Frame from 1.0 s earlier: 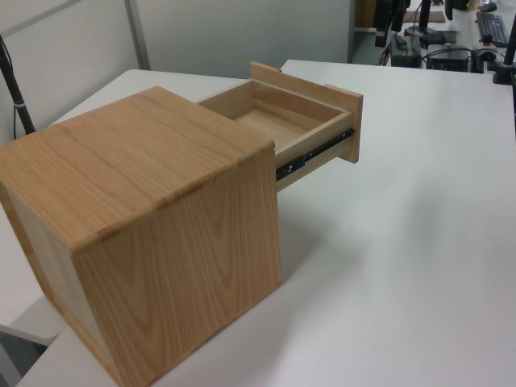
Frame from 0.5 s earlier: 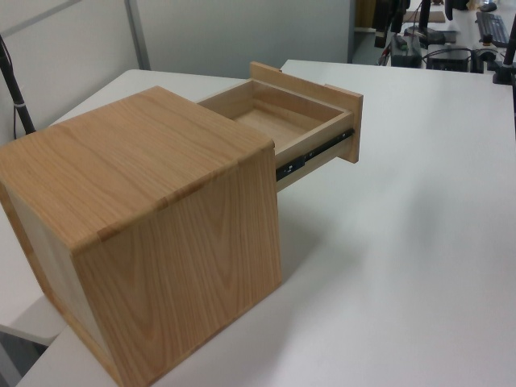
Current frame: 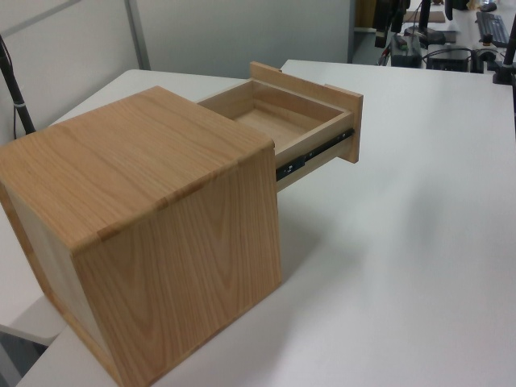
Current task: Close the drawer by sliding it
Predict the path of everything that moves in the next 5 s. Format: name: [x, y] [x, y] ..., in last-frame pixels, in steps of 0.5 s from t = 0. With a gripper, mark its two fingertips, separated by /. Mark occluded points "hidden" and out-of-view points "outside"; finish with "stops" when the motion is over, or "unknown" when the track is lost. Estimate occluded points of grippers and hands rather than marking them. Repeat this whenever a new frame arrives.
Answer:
wooden drawer: [276, 127] [276, 127] [276, 127] [276, 127] [269, 130] [252, 138] [232, 148] [212, 158] [192, 169] hidden hidden
gripper: [395, 33]/[380, 47] [381, 47]/[374, 62] [358, 69]/[353, 73] [329, 96]/[329, 96] [321, 111]/[321, 111] [302, 129]/[302, 129] [286, 133]/[285, 133] [257, 135]/[257, 135] [240, 142]/[240, 142] [233, 151]/[232, 151] [264, 114]/[264, 114]

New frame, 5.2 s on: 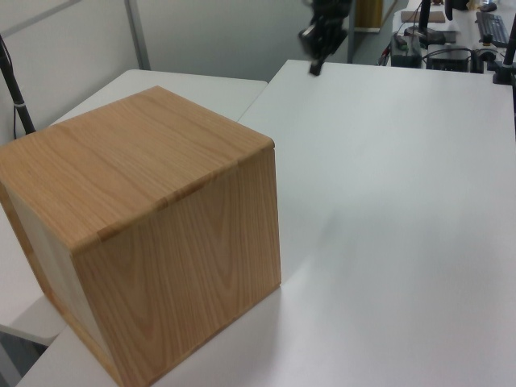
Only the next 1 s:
gripper: [313, 76]/[313, 76] [378, 48]/[378, 49] [389, 47]/[383, 55]

